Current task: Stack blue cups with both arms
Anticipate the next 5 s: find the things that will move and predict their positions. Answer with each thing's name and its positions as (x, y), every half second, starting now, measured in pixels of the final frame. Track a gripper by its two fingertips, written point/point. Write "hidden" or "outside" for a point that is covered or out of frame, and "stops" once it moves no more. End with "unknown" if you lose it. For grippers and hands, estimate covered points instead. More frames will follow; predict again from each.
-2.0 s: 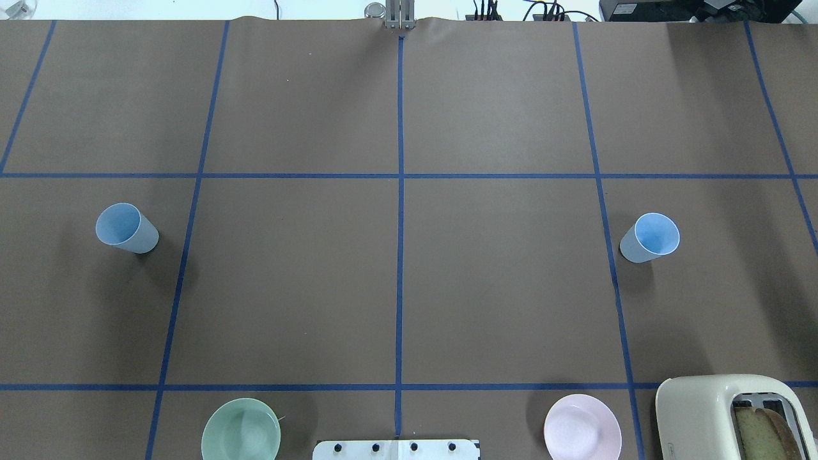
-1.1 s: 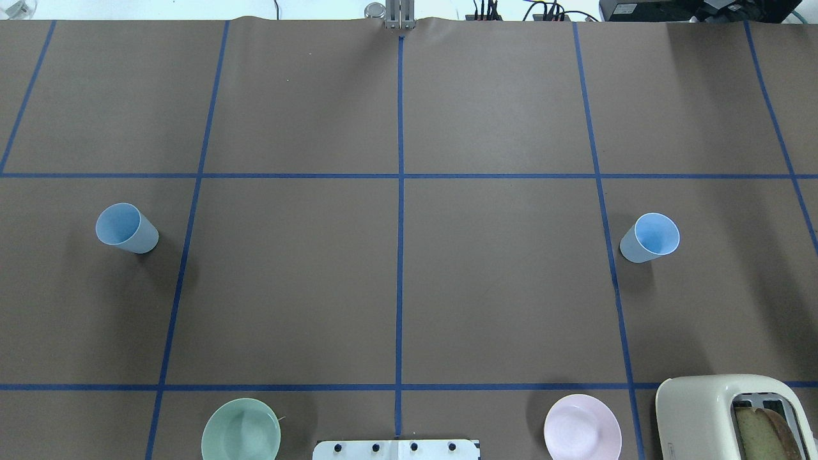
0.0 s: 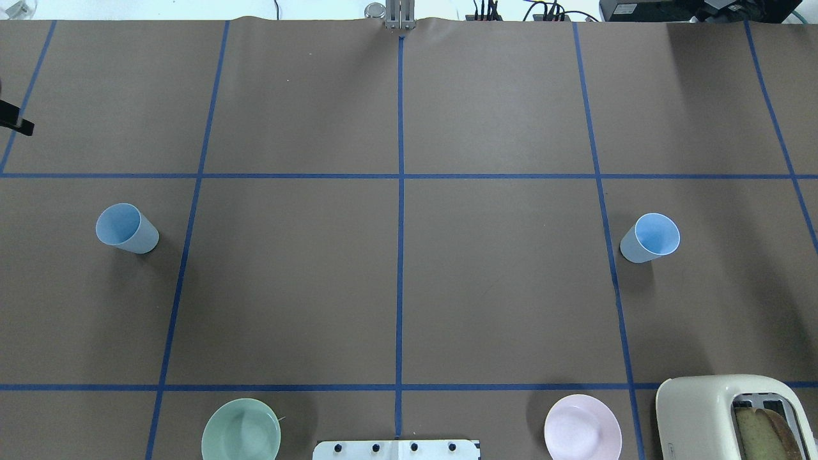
light blue cup: (127, 227) (127, 227) (127, 227) (127, 227) (128, 228) (131, 228) (168, 216) (229, 194) (282, 183) (311, 186) (329, 186)
robot's left gripper: outside/(24, 130) (42, 159)/(85, 158) (77, 198)/(120, 196) (78, 216)/(122, 215) (87, 227)/(129, 227) (106, 230)/(123, 230) (128, 227)/(129, 227) (195, 188)/(197, 188) (266, 190)/(267, 189) (289, 192)/(291, 191) (313, 193)/(315, 192)
robot's right gripper: outside outside outside outside outside outside (815, 135)/outside (774, 147)/outside (731, 166)/(780, 168) (680, 186)/(727, 190) (658, 202)/(705, 205)

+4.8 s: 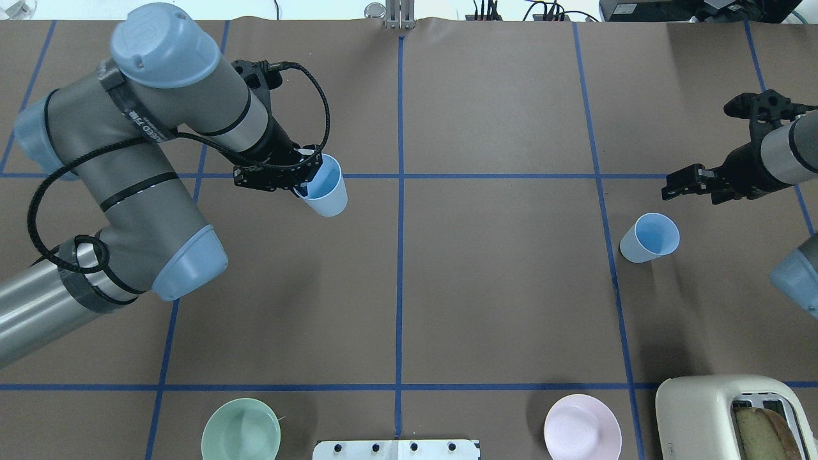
light blue cup: (322, 185) (336, 186) (339, 187) (338, 187) (338, 187) (348, 188) (368, 197) (387, 218) (394, 231) (398, 238) (399, 238)
light blue cup: (649, 238) (649, 238) (649, 238) (649, 238) (647, 236) (639, 222) (630, 193) (615, 161) (612, 153) (611, 149) (612, 145)
robot's left gripper: (302, 191)/(304, 191) (317, 193)/(319, 193) (318, 193)/(319, 192) (318, 193)/(319, 193) (318, 193)/(319, 192) (324, 190)/(325, 190) (349, 202)/(351, 201) (367, 221)/(368, 221) (374, 233)/(376, 233) (379, 240)/(380, 240) (375, 240)/(388, 237)
robot's right gripper: (665, 195)/(711, 199) (658, 211)/(704, 214) (655, 226)/(700, 227) (655, 230)/(693, 231) (664, 231)/(669, 231) (661, 228)/(662, 228) (649, 190)/(650, 190) (637, 160)/(638, 160) (633, 151)/(635, 151) (632, 148)/(634, 148) (633, 144)/(635, 144)

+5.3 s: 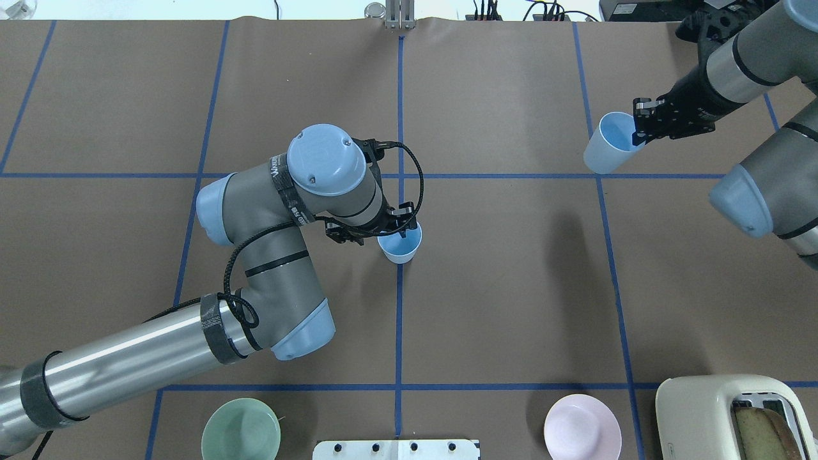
light blue cup: (613, 142) (582, 124) (513, 132) (461, 156) (427, 177) (414, 194) (405, 209) (402, 218) (400, 227) (399, 234) (399, 234)
robot's left gripper: (367, 238)/(398, 232) (306, 200)/(355, 193) (167, 123)/(216, 121) (28, 79)/(77, 85) outside/(3, 87) outside outside stops
robot's right gripper: (635, 141)/(636, 141) (605, 123)/(607, 123) (538, 133)/(539, 133) (482, 160)/(484, 160) (450, 180)/(451, 180) (438, 194)/(440, 194) (428, 216)/(429, 216) (426, 227)/(427, 227) (425, 227)/(427, 228) (418, 219)/(437, 225) (462, 165)/(516, 177)

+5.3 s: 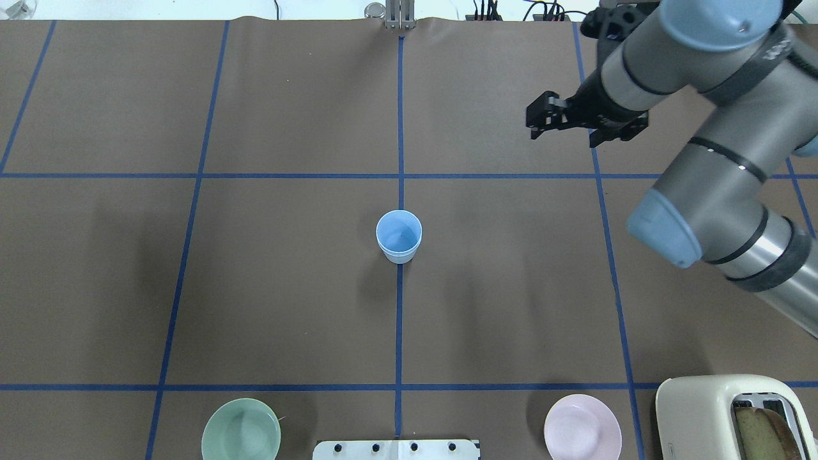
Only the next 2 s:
robot's right gripper: (538, 135)/(591, 142) (700, 121)/(754, 118) (808, 133)/outside outside outside

